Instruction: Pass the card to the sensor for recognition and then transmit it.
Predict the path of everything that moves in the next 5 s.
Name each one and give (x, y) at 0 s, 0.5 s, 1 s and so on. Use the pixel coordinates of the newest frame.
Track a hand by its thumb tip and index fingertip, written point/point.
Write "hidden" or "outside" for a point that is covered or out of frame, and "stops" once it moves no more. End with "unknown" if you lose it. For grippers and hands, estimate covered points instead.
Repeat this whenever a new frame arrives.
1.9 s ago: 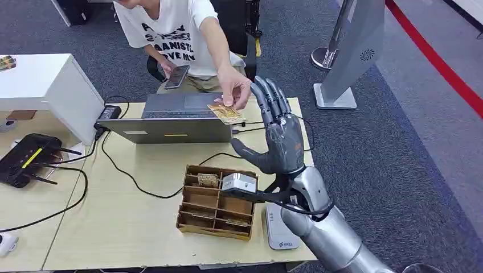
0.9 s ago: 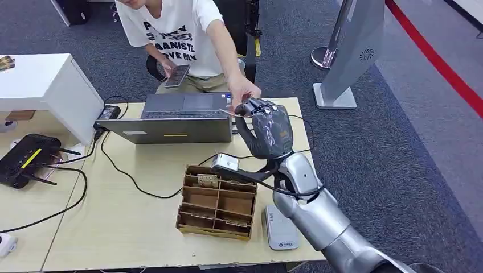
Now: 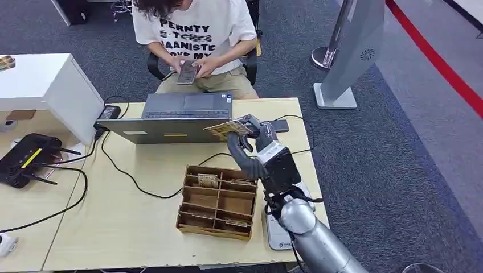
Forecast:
orange printed card: (227, 129) (263, 155) (285, 181) (290, 192) (294, 199) (297, 208) (293, 217) (289, 220) (287, 221) stops
robot hand: (232, 135)/(239, 127) (266, 160)/(275, 152) (286, 186)/(296, 181) (290, 196)/(300, 191) (296, 203)/(303, 196) (298, 212)/(304, 202) (295, 220)/(295, 210) (293, 224)/(288, 214) (292, 225)/(286, 217) stops

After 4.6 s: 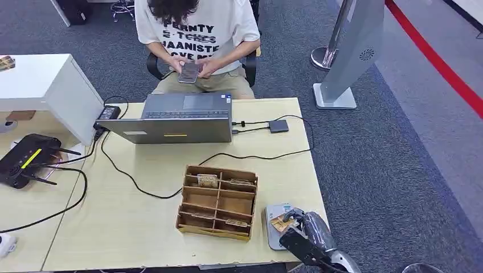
orange printed card: (285, 222) (285, 222) (286, 222) (287, 222) (288, 222) (288, 222) (288, 222) (289, 219) (294, 209) (296, 180) (283, 135)
robot hand: (291, 225)/(284, 219) (291, 226)/(285, 219) (291, 226)/(285, 219) (292, 226)/(286, 219) (293, 226)/(287, 219) (293, 226)/(287, 219) (293, 226)/(288, 219) (292, 223)/(287, 216) (295, 215)/(291, 205) (296, 189)/(296, 176) (285, 144)/(283, 130)
human hand on the right: (195, 63)/(198, 75) (195, 63)/(197, 75) (195, 63)/(198, 76) (196, 64)/(198, 76) (195, 66)/(198, 76) (196, 63)/(199, 77) (209, 60)/(211, 69) (200, 61)/(199, 73) (193, 62)/(192, 75) (193, 64)/(194, 75) (197, 64)/(197, 76)

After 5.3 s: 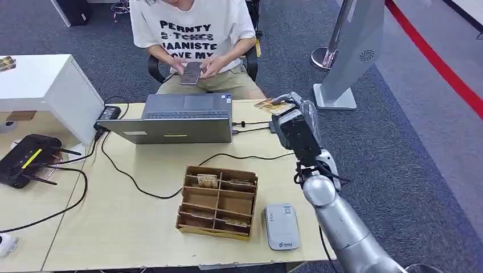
orange printed card: (274, 106) (256, 96) (245, 98) (249, 102) (256, 107) stops
robot hand: (275, 114)/(273, 102) (260, 101)/(257, 90) (247, 104)/(244, 92) (241, 134)/(249, 105) (236, 171)/(258, 121) (259, 231)/(241, 184) (272, 240)/(240, 197) (261, 243)/(246, 185) (238, 233)/(247, 171) (230, 219)/(230, 192) (222, 214)/(215, 196)
human hand on the right: (202, 65)/(202, 77) (251, 84)/(260, 87) (243, 89)/(253, 88) (241, 84)/(250, 86) (240, 78)/(247, 83) (229, 80)/(235, 87) (202, 72)/(203, 82) (200, 65)/(202, 78) stops

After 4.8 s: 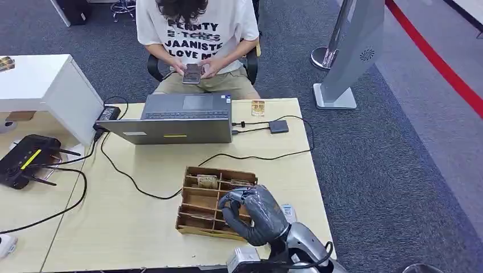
robot hand: (226, 210)/(220, 204) (216, 220)/(209, 183) (221, 201)/(219, 188) (224, 199)/(218, 181) (227, 197)/(219, 176) (230, 196)/(223, 176) (233, 195)/(227, 177) (237, 190)/(234, 179) (236, 183)/(236, 176) (235, 183)/(234, 175) (234, 182)/(233, 173)

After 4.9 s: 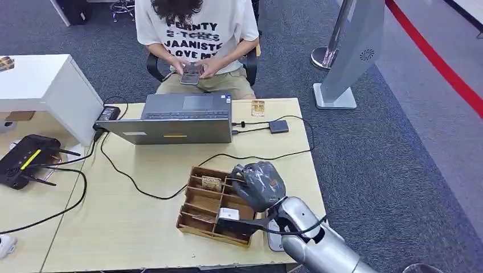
yellow printed card: (244, 183) (242, 176) (241, 170) (235, 162) (222, 143) (212, 124) (209, 110) (235, 110) (257, 112) (260, 117) (260, 117)
robot hand: (234, 183)/(233, 174) (235, 178)/(233, 170) (237, 176)/(237, 169) (231, 169)/(231, 161) (219, 150)/(218, 141) (208, 129)/(207, 121) (200, 115)/(198, 102) (202, 124)/(196, 90) (203, 138)/(201, 83) (210, 174)/(226, 118) (243, 227)/(216, 204)
human hand on the left: (189, 63)/(182, 74) (188, 63)/(183, 74) (186, 64)/(182, 74) (186, 63)/(182, 74) (190, 65)/(181, 75) (184, 66)/(177, 75) (179, 65)/(173, 76) (182, 64)/(175, 74) (184, 63)/(176, 73) stops
human hand on the right: (196, 64)/(200, 78) (196, 68)/(201, 78) (198, 63)/(201, 77) (197, 62)/(201, 76) (198, 62)/(199, 76) (204, 80)/(210, 88) (216, 98)/(226, 101) (241, 102)/(249, 107) (249, 98)/(253, 105) (198, 65)/(197, 78) (197, 66)/(199, 78)

